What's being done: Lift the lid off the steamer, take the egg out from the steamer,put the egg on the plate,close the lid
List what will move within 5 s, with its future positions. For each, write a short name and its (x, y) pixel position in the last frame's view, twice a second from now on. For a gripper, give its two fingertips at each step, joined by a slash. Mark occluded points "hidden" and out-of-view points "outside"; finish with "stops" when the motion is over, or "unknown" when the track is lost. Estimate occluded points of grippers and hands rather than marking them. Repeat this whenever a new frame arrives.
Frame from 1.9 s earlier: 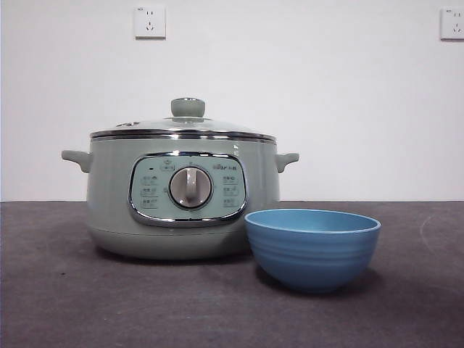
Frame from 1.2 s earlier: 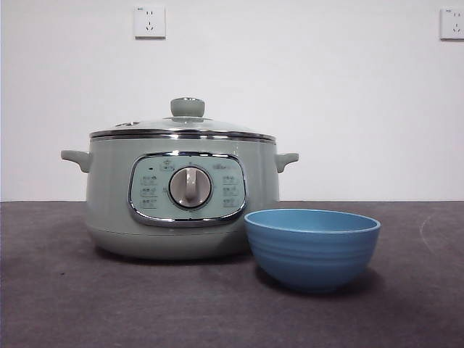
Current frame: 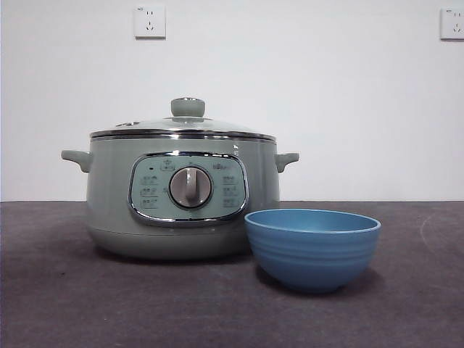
glass lid with green knob: (183, 124) (183, 124) (183, 124) (183, 124) (183, 124) (183, 124) (183, 124) (184, 124) (182, 107) (177, 53) hidden
left gripper: outside outside outside outside (142, 54)/(187, 36) (166, 97)/(211, 84) (172, 115)/(213, 108) (177, 116)/(203, 113) (175, 96)/(203, 92) (168, 30)/(197, 26) outside

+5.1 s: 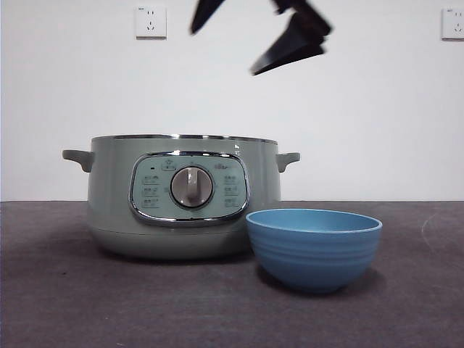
brown egg: hidden hidden hidden hidden (247, 9) (293, 37) (298, 173) (291, 232) hidden hidden hidden
right gripper: (192, 33)/(252, 73) (149, 131)/(208, 138) (149, 169)/(200, 172) (158, 183)/(190, 185) (212, 37)/(249, 50) (265, 39)/(312, 46) (270, 176)/(318, 175) (267, 240)/(313, 240) (271, 238)/(319, 239) (260, 183)/(320, 186) outside

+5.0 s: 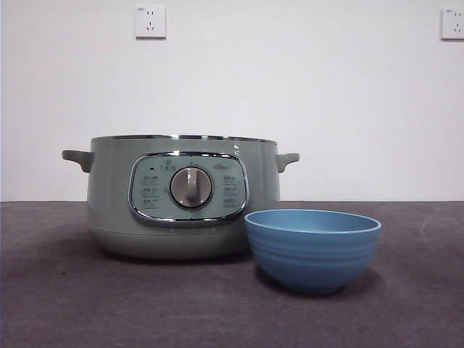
glass lid with green knob: hidden (132, 52) (171, 99) (176, 119) (180, 120) (184, 123) stops
left gripper: outside (128, 27)/(162, 24) (162, 82)/(192, 78) (171, 110)/(199, 107) (173, 112)/(202, 109) (177, 115)/(206, 112) (171, 104)/(207, 96) (157, 83)/(207, 68) outside outside outside

